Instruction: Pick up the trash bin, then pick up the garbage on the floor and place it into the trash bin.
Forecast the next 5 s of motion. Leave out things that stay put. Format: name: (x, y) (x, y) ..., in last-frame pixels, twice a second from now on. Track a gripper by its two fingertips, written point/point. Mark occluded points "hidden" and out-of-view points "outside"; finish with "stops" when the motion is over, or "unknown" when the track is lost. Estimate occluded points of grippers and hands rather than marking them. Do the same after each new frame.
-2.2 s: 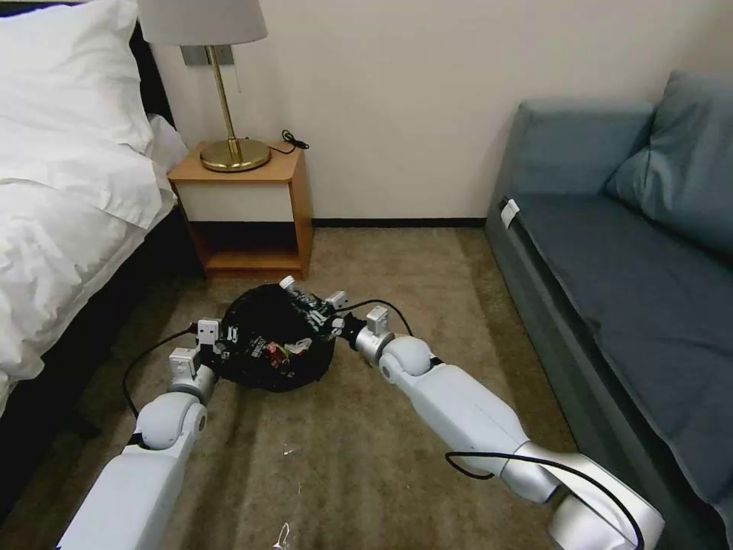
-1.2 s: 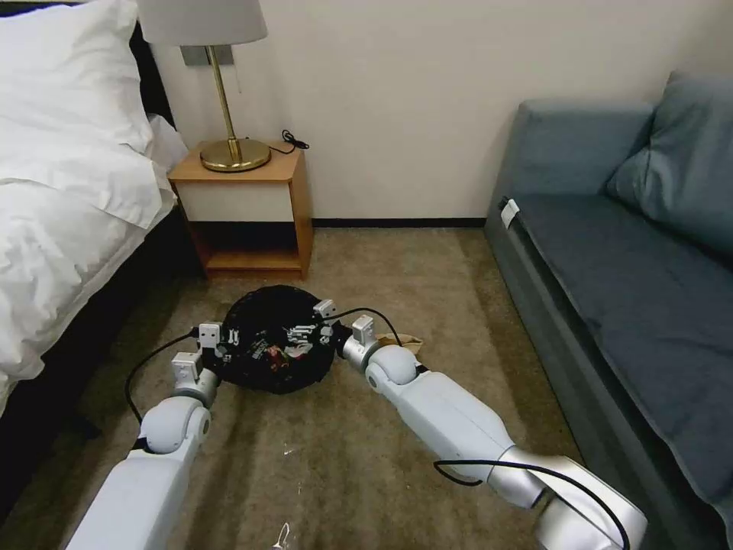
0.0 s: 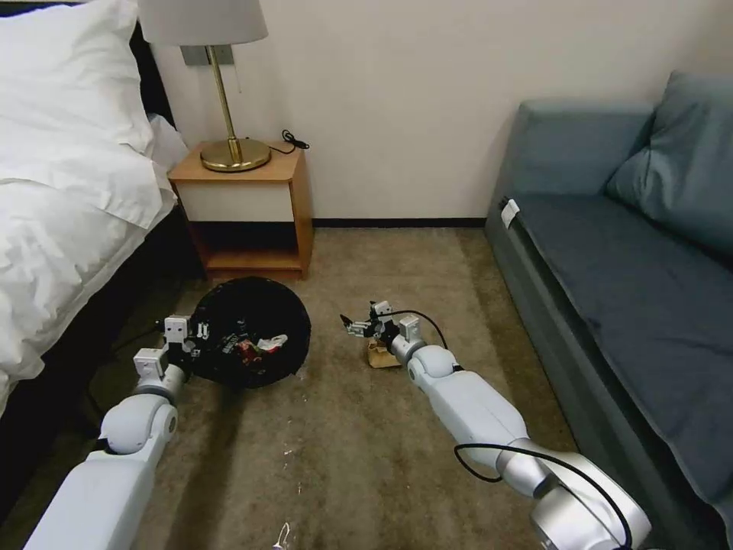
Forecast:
crumpled brown paper bag: (392, 349) (392, 349) (392, 349) (392, 349) (392, 349) (392, 356) (393, 368) stops
robot's right gripper: (372, 304)/(342, 317) (371, 322)/(342, 337) (378, 339)/(349, 354) (382, 342)/(354, 356) (386, 344)/(358, 359) (390, 347)/(362, 361) (395, 353)/(368, 369) (394, 366)/(370, 386) (381, 365)/(357, 385) (388, 363)/(362, 382) (389, 365)/(364, 383)

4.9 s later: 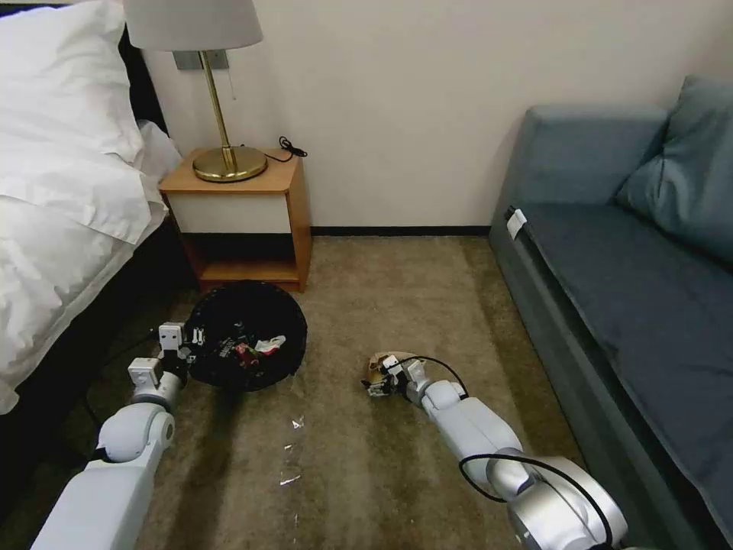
trash bin with black liner: (247, 336) (245, 335) (244, 335) (239, 336) (239, 335) (247, 330) (250, 328) (245, 328) (245, 328) (245, 325) (243, 320)
crumpled brown paper bag: (393, 368) (393, 368) (388, 368) (378, 357) (369, 329) (340, 279) (284, 272) (260, 312) (270, 334) (270, 334) (266, 314)
robot's right gripper: (389, 363)/(364, 382) (376, 360)/(350, 378) (374, 367)/(358, 378) (364, 374)/(363, 375) (361, 345)/(361, 346) (337, 280)/(336, 280) (247, 302)/(247, 302) (248, 316)/(248, 317) (256, 312)/(236, 330) (313, 247)/(279, 266) (360, 245)/(327, 259)

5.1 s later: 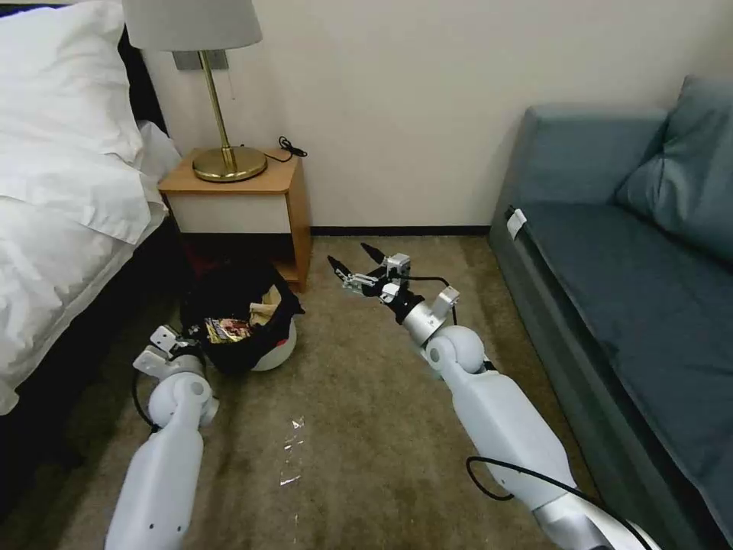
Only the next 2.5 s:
trash bin with black liner: (243, 319) (249, 331) (246, 330) (260, 326) stops
crumpled brown paper bag: (266, 309) (269, 323) (266, 321) (280, 313) stops
robot's left gripper: (200, 328)/(201, 327) (203, 344)/(205, 343) (188, 352)/(205, 336) (163, 333)/(199, 309) (142, 286)/(194, 275) (150, 313)/(204, 307)
robot's right gripper: (364, 246)/(332, 259) (367, 252)/(335, 266) (368, 256)/(336, 269) (373, 255)/(341, 267) (422, 259)/(387, 257) (436, 279)/(402, 273)

